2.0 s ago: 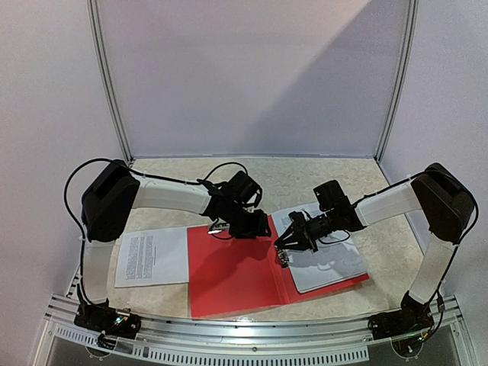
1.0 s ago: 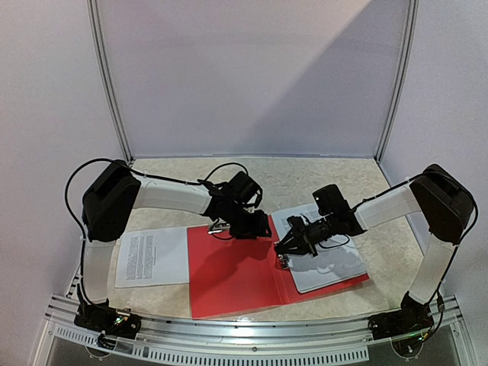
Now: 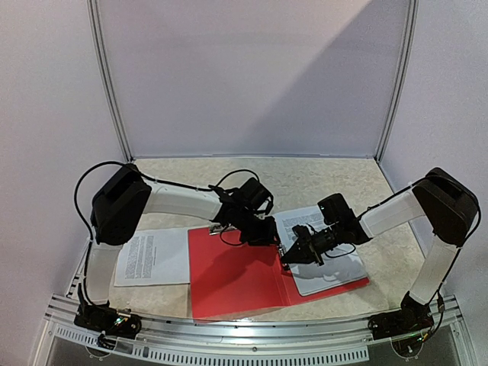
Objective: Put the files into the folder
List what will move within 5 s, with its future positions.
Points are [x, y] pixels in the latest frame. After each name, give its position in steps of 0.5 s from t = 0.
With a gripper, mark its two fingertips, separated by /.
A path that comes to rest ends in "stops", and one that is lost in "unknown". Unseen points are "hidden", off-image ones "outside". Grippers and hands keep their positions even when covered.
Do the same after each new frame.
stack of white printed papers: [317, 249] [318, 249] [322, 252] [323, 252] [323, 254] [323, 255] [324, 255] [325, 255] stops
robot's left gripper: [270, 244]/[279, 243] [276, 244]/[278, 244] [280, 244]/[280, 244] [282, 244]/[282, 244] stops
robot's right gripper: [282, 262]/[282, 262] [283, 264]/[283, 264] [286, 269]/[286, 269] [290, 272]/[290, 272] [286, 273]/[287, 273] [286, 272]/[286, 272] [283, 263]/[285, 265] [283, 259]/[284, 260] [291, 270]/[291, 270] [290, 273]/[290, 273] [293, 273]/[293, 273]

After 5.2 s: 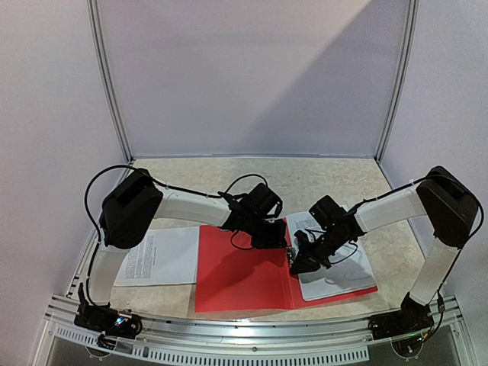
robot's right gripper: [293, 275]/[293, 275] [286, 276]/[287, 277] [285, 272]/[290, 275] [287, 267]/[293, 271] [283, 258]/[290, 263] [282, 251]/[290, 258] [281, 250]/[288, 258] [284, 252]/[288, 257] [285, 254]/[287, 257] [289, 264]/[290, 265] [287, 274]/[287, 274]

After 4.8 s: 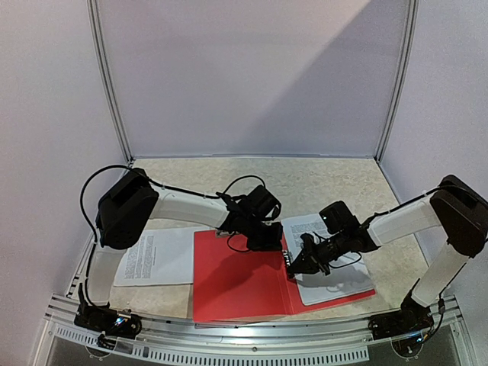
robot's right gripper: [288, 272]/[288, 272] [287, 274]/[287, 274] [291, 275]/[291, 275] [292, 277]/[292, 277] [286, 278]/[286, 278] [284, 274]/[285, 275] [285, 276]/[286, 276] [289, 280]/[289, 280] [288, 280]/[289, 280] [285, 260]/[289, 262] [281, 255]/[288, 261]

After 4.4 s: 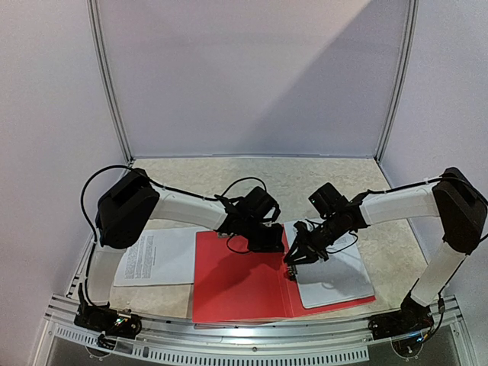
robot's right gripper: [285, 261]/[288, 263] [281, 255]/[288, 262] [288, 260]/[295, 268] [287, 252]/[293, 260] [291, 258]/[292, 260] [294, 268]/[295, 268] [290, 278]/[290, 278] [291, 281]/[291, 281] [295, 281]/[295, 281] [292, 285]/[292, 285] [296, 283]/[296, 283]

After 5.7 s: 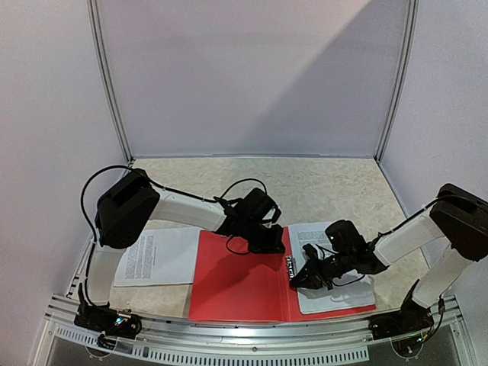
stack of white printed papers: [327, 266] [327, 266] [328, 267] [327, 269] [326, 270] [325, 272] [324, 274] stops
robot's right gripper: [292, 287]/[292, 287] [292, 285]/[292, 285] [294, 288]/[294, 288] [288, 288]/[288, 288] [287, 288]/[287, 288] [287, 287]/[287, 287] [285, 288]/[285, 288] [285, 286]/[285, 287] [285, 287]/[286, 288] [285, 289]/[285, 289] [281, 288]/[281, 288]

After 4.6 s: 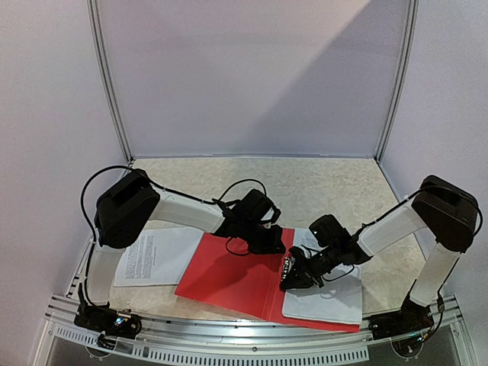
red folder: [273, 275] [272, 275] [272, 275] [272, 275] [272, 274] [272, 273] [272, 272] [284, 269] [313, 260] [313, 260] [309, 257]
stack of white printed papers: [323, 275] [322, 275] [322, 276] [322, 275] [322, 273] [321, 272] [321, 272] [329, 260] [349, 230] [349, 230] [344, 224]
robot's left gripper: [283, 250]/[283, 250] [283, 250]/[283, 250] [283, 250]/[283, 250] [283, 250]/[283, 250] [270, 245]/[282, 243] [206, 233]/[235, 235] [162, 281]/[190, 279] [189, 297]/[215, 296] [255, 325]/[281, 341] [243, 224]/[272, 240] [258, 226]/[279, 245]
robot's right gripper: [283, 289]/[283, 289] [280, 287]/[281, 287] [280, 285]/[282, 288] [281, 283]/[287, 288] [287, 277]/[295, 283] [315, 257]/[329, 264] [332, 270]/[350, 275] [345, 271]/[367, 276] [361, 250]/[387, 253] [356, 263]/[380, 267] [355, 274]/[380, 285]

